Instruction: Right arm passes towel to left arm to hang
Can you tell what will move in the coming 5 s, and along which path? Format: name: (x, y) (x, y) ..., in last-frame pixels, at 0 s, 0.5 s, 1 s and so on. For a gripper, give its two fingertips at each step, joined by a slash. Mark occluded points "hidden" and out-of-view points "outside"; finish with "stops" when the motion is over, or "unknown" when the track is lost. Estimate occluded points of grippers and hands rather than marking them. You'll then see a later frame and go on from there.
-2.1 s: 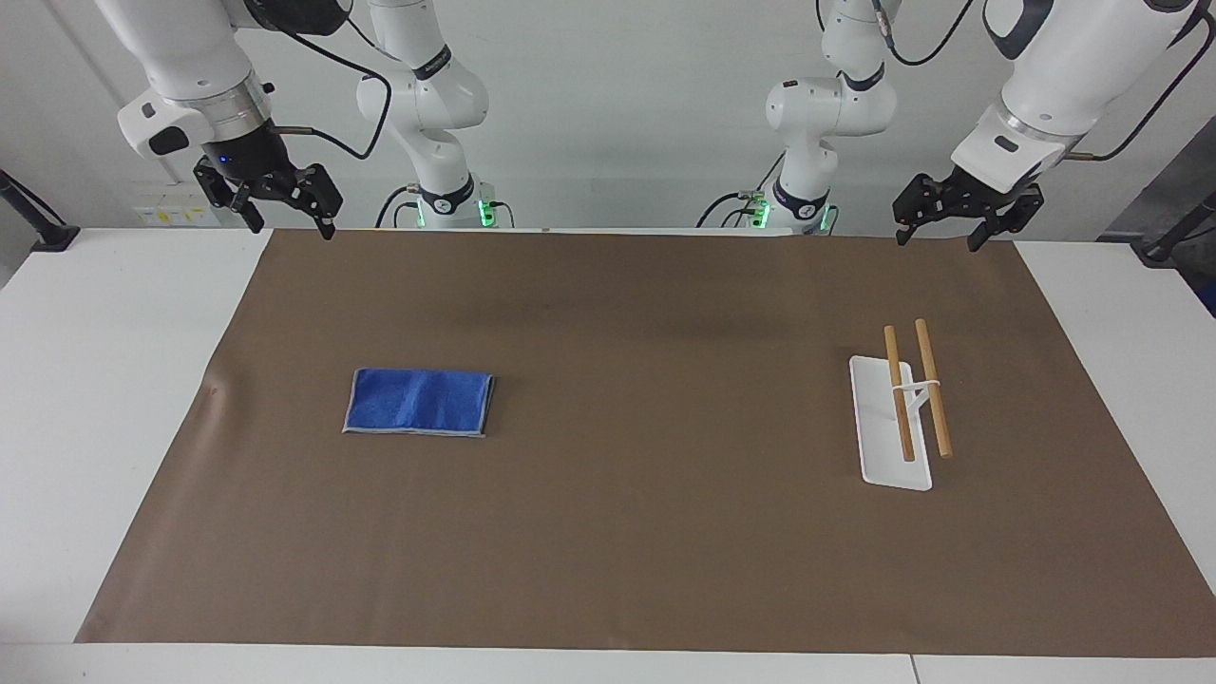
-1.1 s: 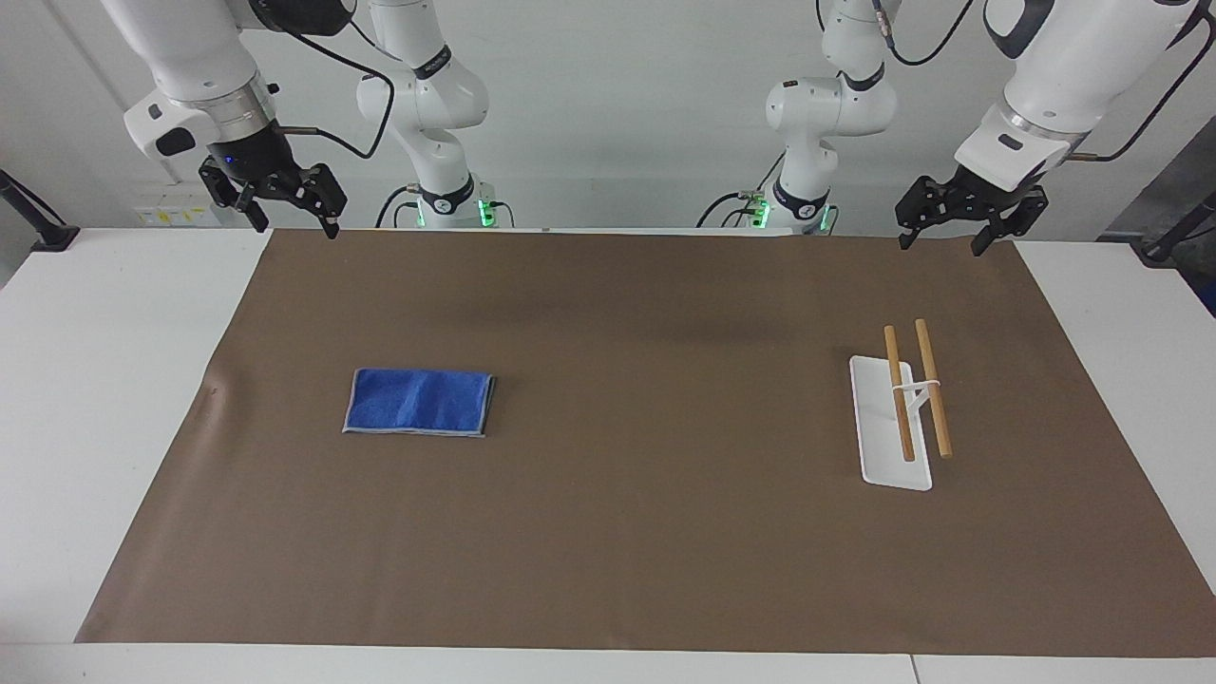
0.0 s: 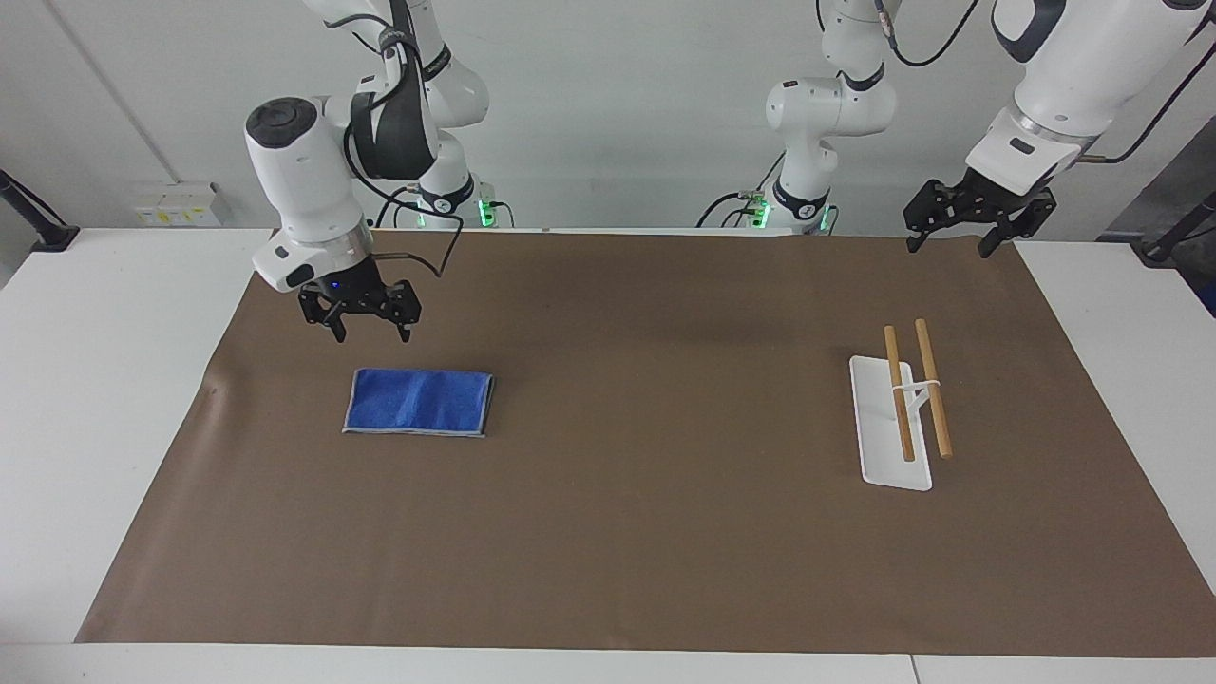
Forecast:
blue folded towel: (418, 401) (418, 401) (418, 401) (418, 404) (426, 409) (462, 404) (525, 387) (619, 352) (694, 315) (707, 306) (705, 304)
robot's left gripper: (916, 247)/(983, 251) (917, 247)/(984, 251) (917, 247)/(983, 251) (917, 247)/(983, 251) (917, 247)/(983, 251) (917, 247)/(983, 251) (917, 247)/(983, 251) (902, 247)/(968, 252) (835, 267)/(886, 268) (774, 283)/(803, 271) (734, 294)/(740, 274)
robot's right gripper: (345, 339)/(405, 338) (376, 386)/(430, 385) (393, 405)/(445, 403) (405, 409)/(437, 407) (424, 409)/(426, 409) (439, 388)/(441, 388) (507, 375)/(509, 374) (601, 340)/(603, 339) (682, 302)/(682, 301) stops

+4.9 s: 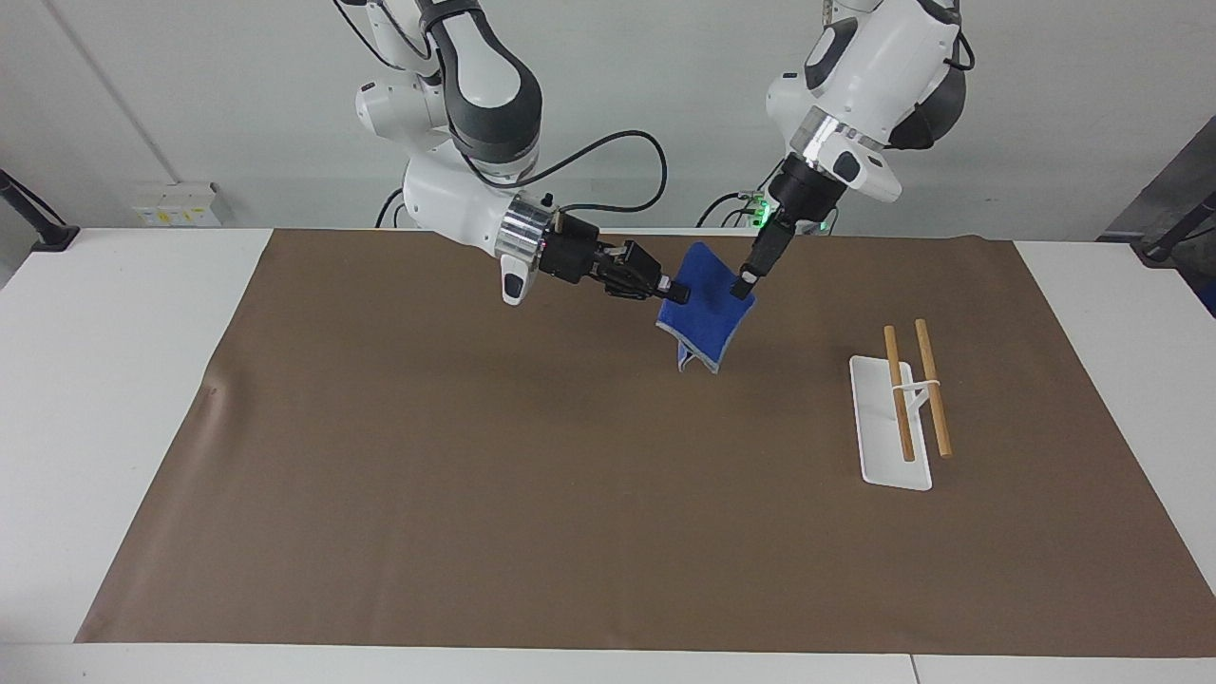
blue folded towel: (705, 304) (705, 304) (707, 304) (709, 303) (726, 312) (754, 332) (789, 350) (863, 371) (907, 378) (927, 384) (934, 387)
robot's left gripper: (741, 294)/(749, 275) (728, 298)/(721, 278) (734, 312)/(724, 296) (728, 314)/(724, 310) (735, 314)/(735, 314) (765, 326)/(764, 326) (808, 344)/(808, 344) (887, 369)/(886, 368) (942, 375)/(941, 375) (976, 382)/(975, 382) (998, 386)/(996, 385)
robot's right gripper: (686, 297)/(687, 296) (686, 297)/(686, 296) (686, 296)/(687, 295) (686, 295)/(687, 294) (684, 296)/(686, 293) (646, 320)/(673, 293) (534, 372)/(584, 347) (408, 362)/(471, 347) (305, 285)/(373, 287) (233, 216)/(300, 226) (243, 221)/(309, 231)

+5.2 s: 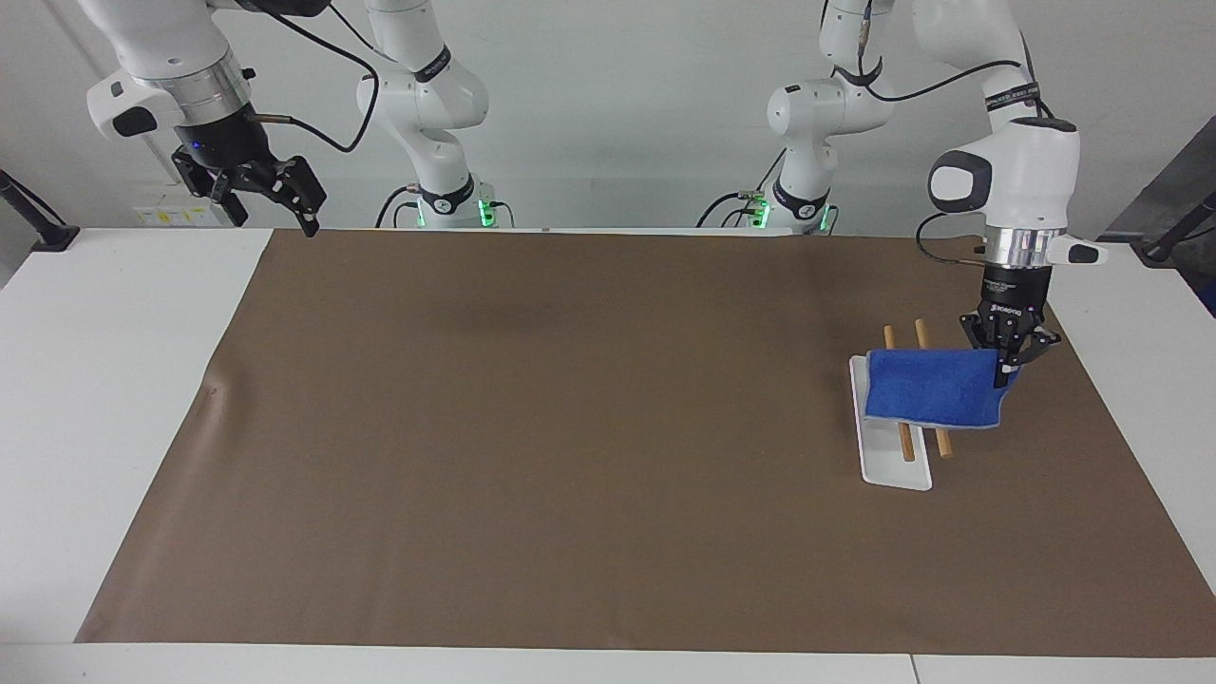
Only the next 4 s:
blue folded towel: (937, 388) (923, 389) (912, 393) stops
robot's left gripper: (1003, 386)/(1001, 385) (1015, 386)/(995, 379) (1056, 377)/(1007, 359) (1042, 374)/(998, 345) (960, 377)/(972, 350) (909, 325)/(967, 319) (914, 255)/(980, 255) (934, 224)/(1004, 226) (930, 224)/(999, 227)
robot's right gripper: (244, 221)/(310, 230) (247, 220)/(313, 230) (253, 222)/(319, 231) (268, 226)/(333, 235) (272, 228)/(335, 238) (280, 232)/(345, 242) stops

